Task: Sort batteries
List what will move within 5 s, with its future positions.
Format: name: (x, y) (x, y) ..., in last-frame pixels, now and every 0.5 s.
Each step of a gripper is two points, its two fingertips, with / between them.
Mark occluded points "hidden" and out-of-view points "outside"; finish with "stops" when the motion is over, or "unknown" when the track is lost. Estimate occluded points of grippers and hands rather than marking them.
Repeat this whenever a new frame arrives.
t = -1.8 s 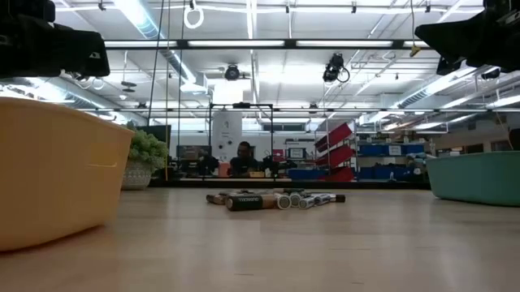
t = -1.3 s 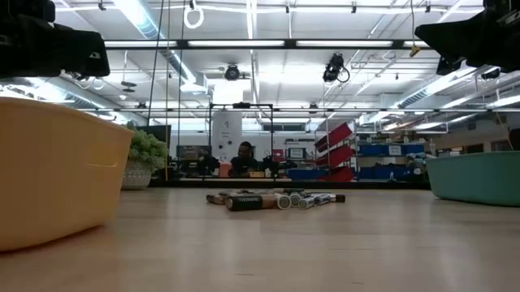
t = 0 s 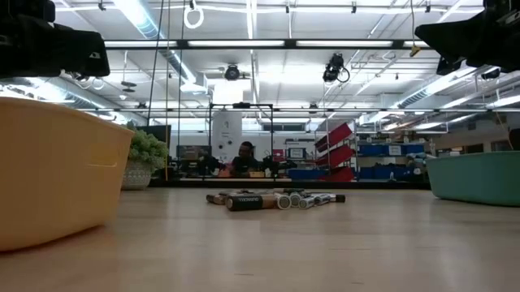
robot's left gripper: (96, 37)/(95, 37) (96, 37)/(95, 37) (96, 37)/(95, 37) (109, 44)/(109, 44) (112, 46)/(112, 46) (112, 46)/(112, 46) (110, 27)/(109, 27) outside outside outside (177, 18)/(177, 18)
robot's right gripper: (417, 31)/(416, 31) (417, 31)/(416, 32) (417, 31)/(417, 31) (417, 31)/(416, 31) (417, 31)/(417, 31) (417, 31)/(417, 31) (417, 31)/(417, 31) (418, 23)/(418, 23) (420, 17)/(420, 17) outside outside

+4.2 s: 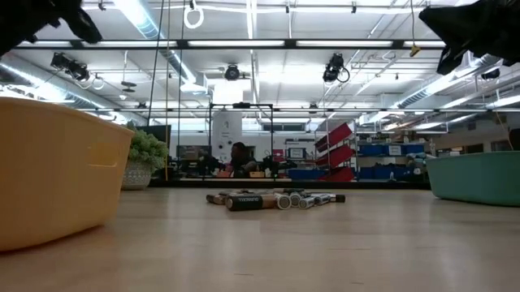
robot's left gripper: outside (158, 2)/(158, 2) (176, 26)/(176, 26) (187, 41)/(186, 41) (190, 74)/(190, 74) (151, 99)/(151, 98) (194, 70)/(194, 70) (219, 123)/(219, 123) (213, 161)/(212, 161) (213, 163)/(211, 164) (217, 179)/(212, 182)
robot's right gripper: (422, 10)/(422, 10) outside (380, 0)/(380, 0) (358, 25)/(358, 25) (355, 34)/(355, 34) (349, 50)/(349, 50) (319, 48)/(319, 48) (323, 54)/(323, 54) (325, 59)/(325, 59) (328, 68)/(328, 68) (334, 74)/(333, 76)

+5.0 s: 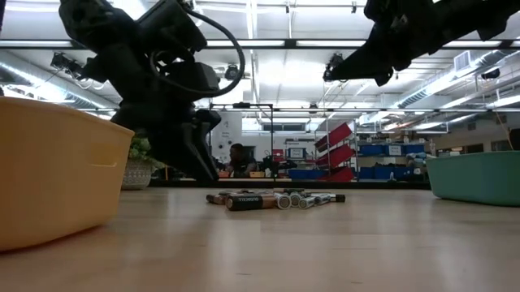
robot's left gripper: (217, 179)/(212, 182) (221, 177)/(216, 179) (254, 141)/(252, 142) (274, 118)/(277, 113) (273, 150)/(275, 150) (218, 180)/(214, 183) (207, 187)/(202, 190) (207, 187)/(202, 190) (194, 192)/(189, 196) (212, 185)/(206, 189) (215, 185)/(204, 192)
robot's right gripper: (334, 74)/(333, 76) (335, 73)/(334, 78) (339, 77)/(337, 82) (378, 34)/(374, 42) (376, 41)/(372, 48) (372, 46)/(369, 53) (370, 45)/(367, 52) (365, 60)/(363, 65) (349, 81)/(349, 84) stops

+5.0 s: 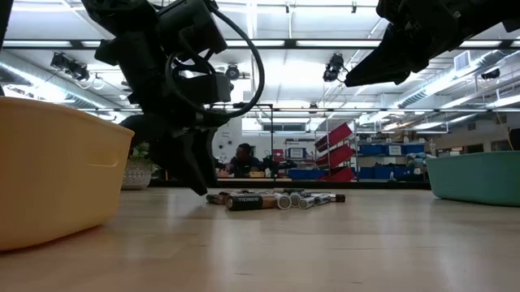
robot's left gripper: (215, 185)/(204, 192) (219, 183)/(208, 191) (216, 194)/(204, 201) (214, 198)/(202, 204) (210, 200)/(198, 206) (208, 201)/(195, 207) (206, 202)/(193, 208) (201, 204)/(188, 210) (198, 205)/(185, 210) (195, 198)/(181, 202) (211, 190)/(197, 196)

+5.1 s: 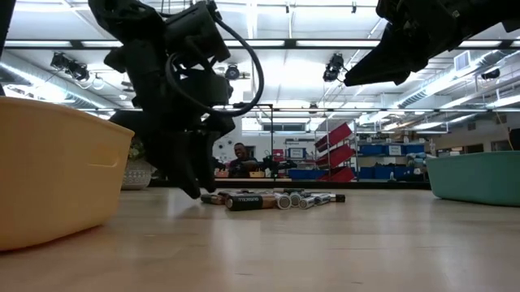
small black and copper battery: (212, 200) (213, 200) (214, 200) (214, 200) (211, 167) (209, 147) hidden hidden hidden hidden hidden
robot's left gripper: (212, 191)/(198, 197) (213, 197)/(200, 201) (205, 200)/(200, 201) (204, 200)/(200, 201) (194, 192)/(191, 193) (177, 106)/(175, 105) (89, 101)/(89, 101) outside outside outside outside

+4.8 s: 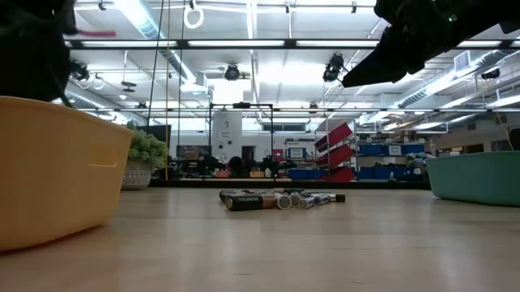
robot's right gripper: (345, 82)/(344, 84) (346, 85)/(345, 87) (346, 84)/(345, 86) (346, 84)/(345, 86) (346, 83)/(345, 85) (345, 85)/(345, 87) (346, 87)/(345, 90) (340, 78)/(339, 81) (338, 79)/(338, 82) (334, 75)/(335, 78) (334, 75)/(334, 78)

